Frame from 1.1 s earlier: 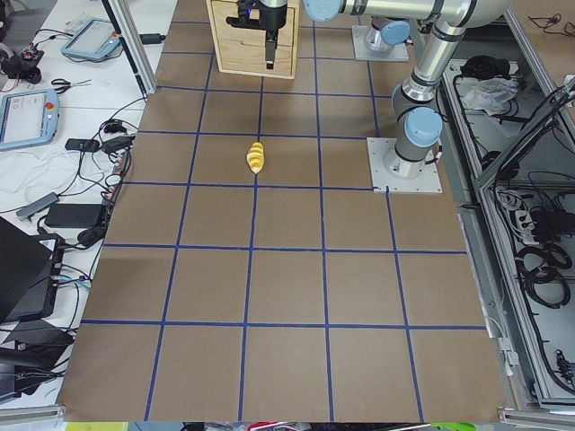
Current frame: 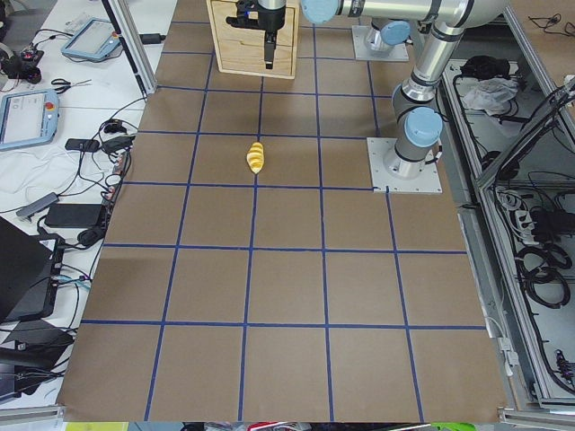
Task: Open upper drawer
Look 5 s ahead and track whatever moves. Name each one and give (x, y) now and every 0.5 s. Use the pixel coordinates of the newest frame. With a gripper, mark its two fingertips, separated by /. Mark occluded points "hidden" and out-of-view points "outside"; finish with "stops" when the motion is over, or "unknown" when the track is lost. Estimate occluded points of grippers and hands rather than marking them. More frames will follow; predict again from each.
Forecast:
black gripper: (269, 69)/(269, 65) (264, 67)/(264, 62) (259, 62)/(259, 58) (255, 54)/(255, 50) (256, 49)/(256, 45) (256, 46)/(256, 42) (257, 46)/(257, 43) (257, 49)/(257, 45) (256, 53)/(256, 49) (254, 56)/(254, 53) (251, 59)/(251, 56)

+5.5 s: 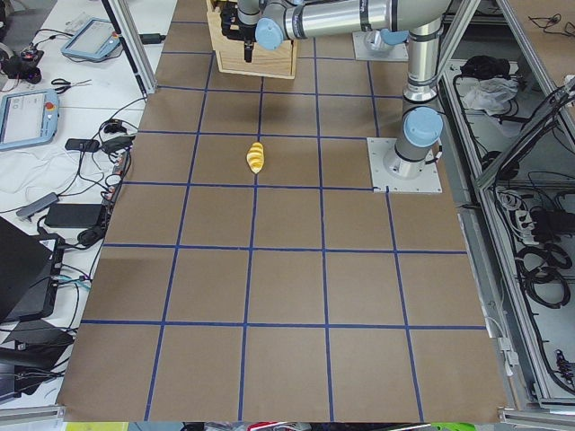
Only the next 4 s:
wooden drawer with black handle: (252, 26) (250, 30) (249, 33) (249, 36) stops
black gripper: (248, 62)/(248, 58) (247, 68)/(247, 65) (246, 73)/(246, 69) (245, 77)/(245, 73) (244, 78)/(244, 74) (252, 74)/(252, 71) (262, 72)/(262, 68) (266, 70)/(266, 66) (267, 68)/(267, 63)

